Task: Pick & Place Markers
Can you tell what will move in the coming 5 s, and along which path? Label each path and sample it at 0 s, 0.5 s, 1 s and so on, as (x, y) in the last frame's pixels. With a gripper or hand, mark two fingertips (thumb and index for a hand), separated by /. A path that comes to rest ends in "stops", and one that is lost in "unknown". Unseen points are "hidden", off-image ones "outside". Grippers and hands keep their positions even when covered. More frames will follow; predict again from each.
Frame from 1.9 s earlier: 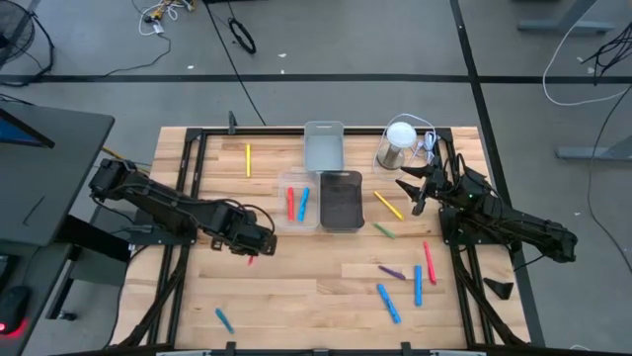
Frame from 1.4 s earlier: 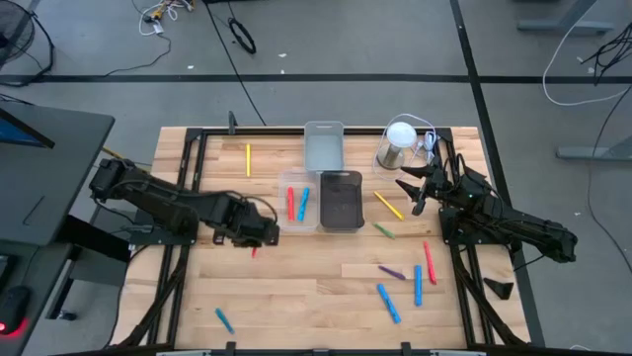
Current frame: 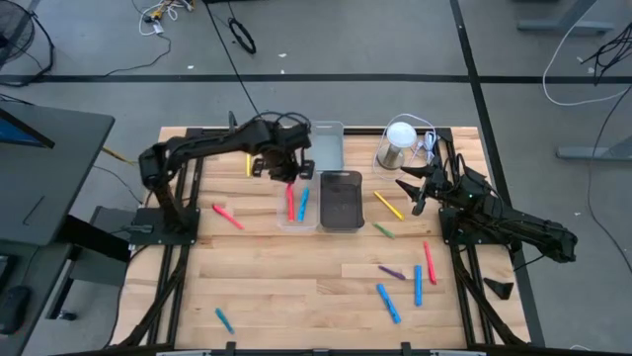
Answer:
pink marker: (291, 179) (308, 152) (314, 138) (315, 143) (316, 152) (321, 155) (325, 157) (325, 157) hidden (325, 157) (325, 157)
human hand: outside (280, 344)/(260, 350) (285, 340)/(263, 349) (292, 336)/(271, 347) (299, 336)/(278, 345) (296, 339)/(276, 347) (292, 344)/(272, 349) (292, 350)/(273, 353) outside outside outside
robot's left gripper: (290, 182)/(293, 182) (308, 153)/(310, 153) (315, 137)/(317, 137) (315, 147)/(317, 148) (314, 149)/(319, 149) (314, 148)/(321, 148) (312, 150)/(319, 152) (305, 159)/(311, 162) (308, 162)/(316, 168) (307, 180)/(317, 186) (280, 212)/(292, 215)

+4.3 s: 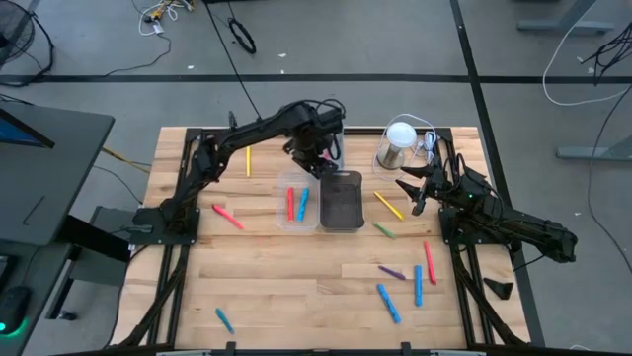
robot's left gripper: (310, 173)/(318, 179) (292, 201)/(303, 205) (267, 228)/(280, 229) (259, 252)/(273, 252) (248, 288)/(262, 287) (228, 310)/(242, 311) (221, 333)/(235, 332) (222, 330)/(231, 330) (224, 325)/(232, 324) (230, 321)/(234, 321) (234, 319)/(239, 319)

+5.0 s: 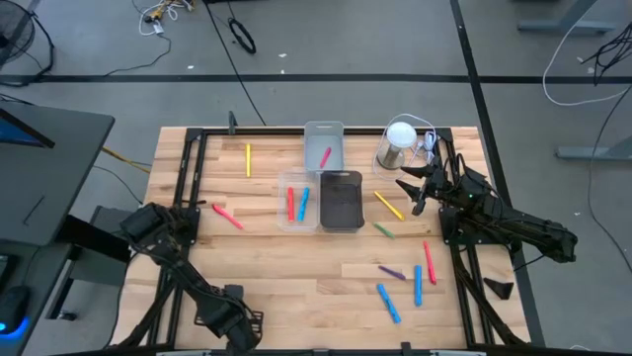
teal marker: hidden hidden hidden hidden hidden (285, 224) (295, 198) (305, 172) (310, 153) (313, 148) (316, 153)
robot's left gripper: (234, 319)/(239, 319) (232, 311)/(235, 312) (242, 302)/(244, 303) (250, 297)/(252, 298) (268, 270)/(271, 270) (284, 224)/(286, 225) (287, 199)/(290, 199) (303, 174)/(305, 174) (313, 155)/(315, 155) stops

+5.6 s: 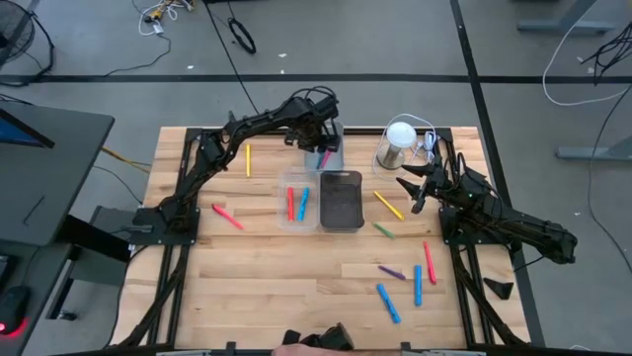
robot's left gripper: (314, 152)/(322, 154) (320, 147)/(328, 148) (310, 155)/(320, 157) (310, 176)/(320, 180) (312, 195)/(320, 202) (316, 224)/(318, 235) (337, 230)/(337, 242) (343, 227)/(341, 239) (326, 216)/(323, 228) (310, 191)/(307, 204) (312, 189)/(309, 202)
robot's right gripper: (396, 178)/(401, 166) (396, 178)/(401, 166) (396, 178)/(401, 166) (396, 178)/(401, 166) (396, 178)/(401, 166) (396, 178)/(401, 166) (396, 178)/(401, 168) (397, 177)/(401, 167) (396, 183)/(397, 175) (398, 184)/(397, 174) (401, 199)/(397, 186)

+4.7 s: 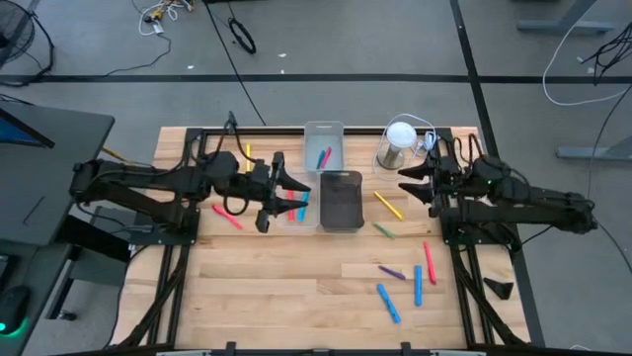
blue marker: (418, 285) (418, 285) (418, 285) (418, 285) (418, 285) (418, 285) (418, 285) (418, 285) (417, 283) (422, 285) (392, 261)
robot's right gripper: (397, 185)/(397, 173) (408, 205)/(402, 192) (427, 225)/(416, 216) (438, 239)/(425, 232) (437, 258)/(425, 253) (430, 274)/(418, 269) (425, 274)/(414, 271) (420, 271)/(414, 270) (421, 270)/(418, 269) (428, 272)/(424, 270) (408, 281)/(405, 278)

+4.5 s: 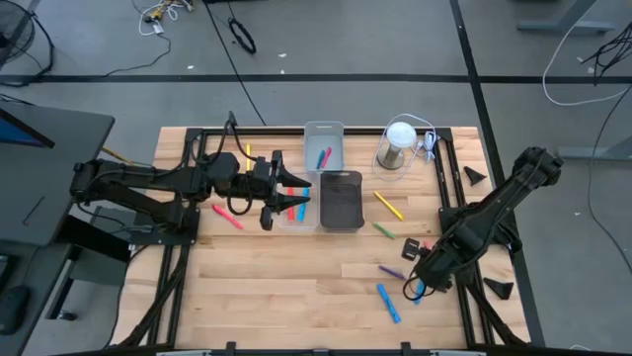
blue marker: (422, 285) (392, 261) (362, 238) (339, 221) (322, 208) (306, 194) (298, 189) (294, 185) (289, 182) stops
robot's left gripper: (312, 185)/(310, 199) (312, 185)/(310, 199) (312, 185)/(310, 199) (311, 184)/(309, 198) (310, 186)/(307, 200) (311, 194)/(307, 208) (310, 193)/(309, 199) (311, 178)/(311, 182) (296, 182)/(298, 183) (285, 193)/(288, 192) (289, 188)/(293, 188)
robot's right gripper: (428, 272)/(424, 270) (408, 281)/(405, 278) (361, 251)/(360, 246) (341, 223)/(340, 218) (317, 210)/(316, 205) (304, 204)/(304, 200) (304, 205)/(303, 197) (321, 194)/(320, 179) (326, 191)/(325, 176) (329, 188)/(328, 172) (348, 179)/(346, 162)

